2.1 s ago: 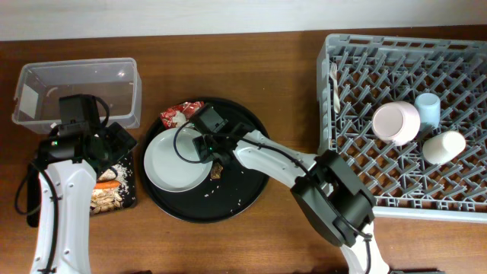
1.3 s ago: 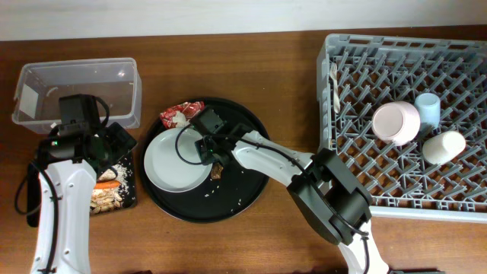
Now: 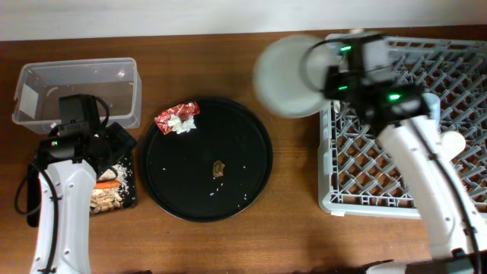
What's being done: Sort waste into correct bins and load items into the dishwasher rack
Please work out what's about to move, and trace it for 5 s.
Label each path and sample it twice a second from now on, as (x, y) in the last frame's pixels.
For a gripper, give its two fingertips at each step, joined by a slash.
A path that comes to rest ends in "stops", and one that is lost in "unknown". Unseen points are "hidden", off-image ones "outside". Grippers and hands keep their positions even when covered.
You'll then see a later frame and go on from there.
pale grey plate: (294, 76) (351, 72) (377, 73) (366, 79) stops
robot's left gripper: (94, 172)/(125, 143) (94, 172)/(125, 143) (94, 172)/(125, 143) (94, 172)/(125, 143) (94, 172)/(125, 143) (94, 172)/(125, 143) (94, 172)/(125, 143) (94, 172)/(125, 143) (154, 157)/(183, 135) (178, 155)/(214, 152) (197, 168)/(227, 171)
robot's right gripper: (342, 76)/(343, 76) (426, 62)/(426, 62) (413, 68)/(413, 68) (388, 67)/(413, 62) (348, 72)/(390, 68) (332, 106)/(377, 105) (379, 98)/(425, 109) stops

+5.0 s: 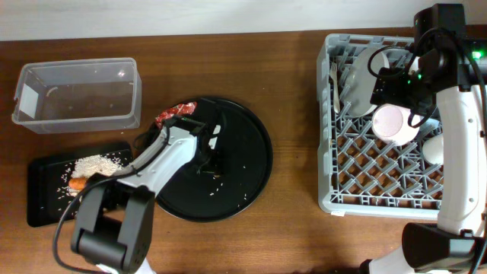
brown food scrap: (218, 169) hidden hidden hidden hidden hidden hidden hidden hidden (52, 168) (52, 168)
robot's left gripper: (197, 168)/(227, 171) (201, 165)/(226, 168) (212, 168)/(229, 171) (215, 172)/(223, 173) (205, 140)/(213, 141) (123, 93)/(132, 89) (67, 135)/(74, 128) (61, 179)/(67, 168) (72, 179)/(80, 162) (147, 101)/(175, 92) (179, 118)/(207, 120)

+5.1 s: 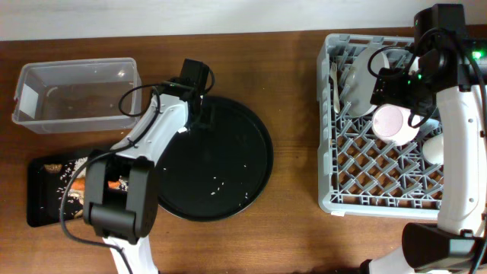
crumpled white tissue: (182, 124) (180, 127) hidden hidden hidden (86, 105) stops
red snack wrapper: hidden hidden (177, 117) (177, 117) (177, 117) (177, 117) (177, 122) (176, 128) (128, 115) (96, 104) (103, 104)
robot's left gripper: (180, 118)/(207, 120) (192, 125)/(192, 125) (142, 67)/(142, 67) (77, 101)/(111, 84) (169, 76)/(198, 79) (176, 106)/(201, 116) (181, 111)/(195, 117) (185, 119)/(185, 119) (124, 63)/(124, 63) (70, 92)/(104, 73) (88, 129)/(123, 106)

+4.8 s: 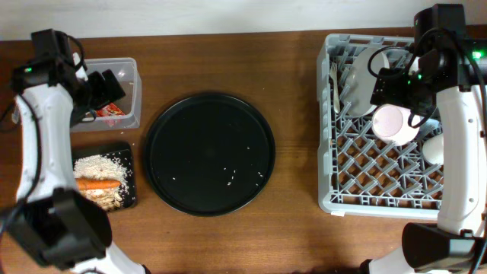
robot's left gripper: (88, 114)/(122, 93) (92, 161)/(129, 136) (95, 236)/(138, 210) (138, 184)/(180, 190) (146, 169)/(186, 177) (130, 174)/(171, 174) stops
robot's right gripper: (379, 98)/(426, 109) (379, 98)/(425, 109) (379, 98)/(426, 109) (380, 98)/(426, 109) (379, 98)/(426, 109) (380, 98)/(426, 109) (379, 98)/(426, 109) (381, 98)/(427, 109) (431, 86)/(483, 109) (381, 154)/(420, 159) (361, 154)/(396, 157)

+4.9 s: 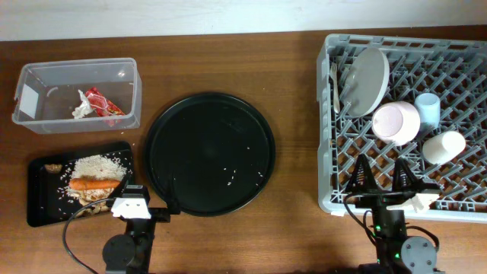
robot's right gripper: (362, 155)/(397, 157) (356, 156)/(393, 158) (347, 163)/(383, 166) stops

